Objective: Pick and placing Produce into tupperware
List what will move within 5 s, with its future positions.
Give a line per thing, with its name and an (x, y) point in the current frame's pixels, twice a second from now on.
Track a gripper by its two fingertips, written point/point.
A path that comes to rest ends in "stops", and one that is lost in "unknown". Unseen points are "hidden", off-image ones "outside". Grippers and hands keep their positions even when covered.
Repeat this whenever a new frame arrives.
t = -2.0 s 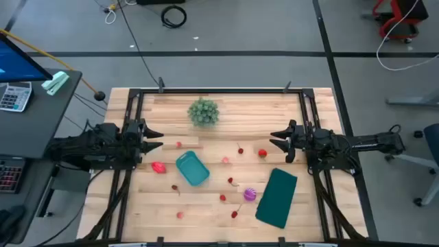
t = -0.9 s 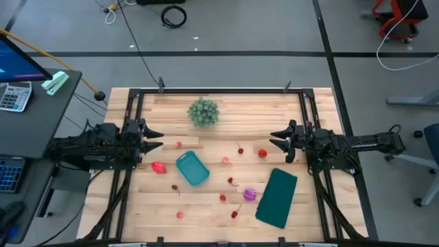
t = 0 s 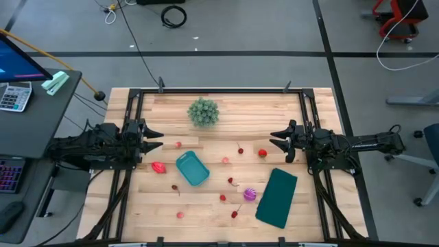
robot's right gripper: (269, 140)/(270, 134) (269, 140)/(270, 134) (269, 140)/(270, 134) (269, 140)/(270, 134) (269, 140)/(270, 134) (269, 140)/(270, 134) (272, 128)/(274, 124) (276, 136)/(274, 131) (250, 154)/(252, 148) (237, 163)/(242, 158) (256, 162)/(263, 160)

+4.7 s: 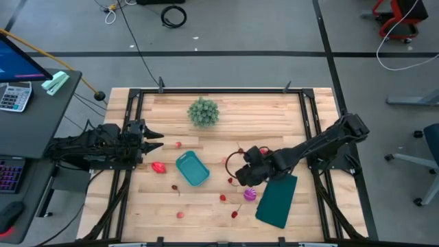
red strawberry: (262, 153) (262, 153) (262, 153) (262, 153) (261, 152) (243, 149) (210, 151) (192, 162) (187, 164) stops
robot's right gripper: (245, 168)/(251, 164) (259, 160)/(265, 158) (262, 160)/(268, 158) (263, 159)/(269, 158) (264, 158)/(266, 157) (241, 151)/(242, 151) (210, 160)/(210, 160) (194, 168)/(194, 168) (193, 168)/(193, 167) (193, 161)/(193, 160) (190, 164)/(191, 163)

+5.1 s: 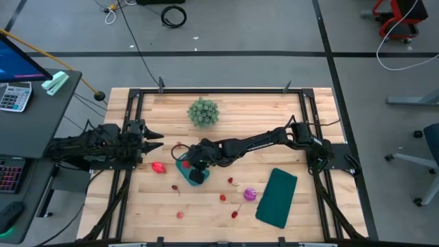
red strawberry: (186, 164) hidden (197, 167) stops
robot's right gripper: (190, 163)/(191, 163) (190, 164)/(191, 161) (209, 158)/(211, 155) (227, 143)/(230, 141) (228, 145)/(232, 142) (238, 150)/(244, 146) (233, 146)/(239, 142) (236, 146)/(241, 142) (231, 143)/(232, 143) (204, 144)/(205, 144) (188, 163)/(188, 162)

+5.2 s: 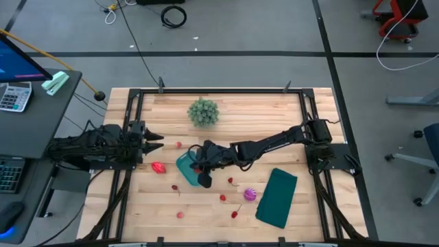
robot's left gripper: (164, 138)/(164, 145) (164, 138)/(164, 145) (164, 138)/(164, 145) (164, 139)/(164, 146) (168, 139)/(170, 147) (169, 139)/(172, 148) (173, 139)/(176, 148) (172, 139)/(176, 147) (175, 140)/(179, 148) (177, 140)/(181, 148) (178, 142)/(180, 145)
robot's right gripper: (190, 168)/(190, 167) (191, 167)/(191, 166) (192, 167)/(192, 167) (191, 166)/(192, 163) (188, 160)/(189, 156) (187, 157)/(188, 153) stops

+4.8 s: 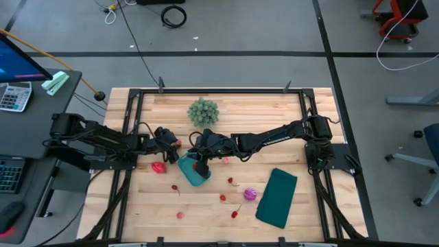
pink raspberry: (178, 143) (180, 143) (182, 140) (185, 152) (189, 164) (191, 171) hidden hidden (188, 174) stops
robot's left gripper: (178, 141)/(181, 146) (180, 142)/(181, 145) (182, 140)/(183, 143) (190, 153)/(190, 157) (189, 167)/(189, 172) (191, 168)/(192, 175) (201, 165)/(201, 173) (198, 159)/(197, 167) (172, 129)/(174, 138) (158, 137)/(159, 144) (165, 150)/(165, 158)
robot's right gripper: (187, 156)/(188, 152) (187, 156)/(188, 152) (187, 156)/(189, 152) (188, 152)/(189, 147) (189, 151)/(190, 147) (189, 151)/(190, 147) (193, 154)/(195, 150) (216, 160)/(219, 156) (221, 161)/(226, 156) (222, 161)/(227, 156) (223, 163)/(228, 159)

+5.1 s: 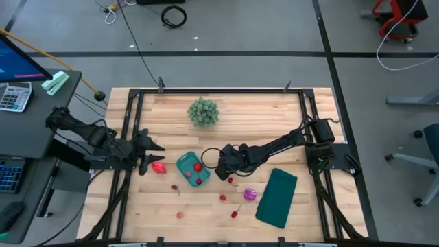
robot's left gripper: (165, 150)/(165, 158) (165, 150)/(165, 158) (165, 150)/(165, 158) (166, 150)/(166, 158) (167, 150)/(167, 158) (168, 150)/(167, 158) (167, 151)/(167, 158) (165, 178)/(163, 186) (170, 186)/(167, 194) (175, 185)/(172, 192) (176, 182)/(173, 189)
robot's right gripper: (224, 163)/(229, 158) (223, 162)/(226, 159) (208, 156)/(210, 153) (194, 166)/(196, 163) (194, 176)/(196, 173) stops

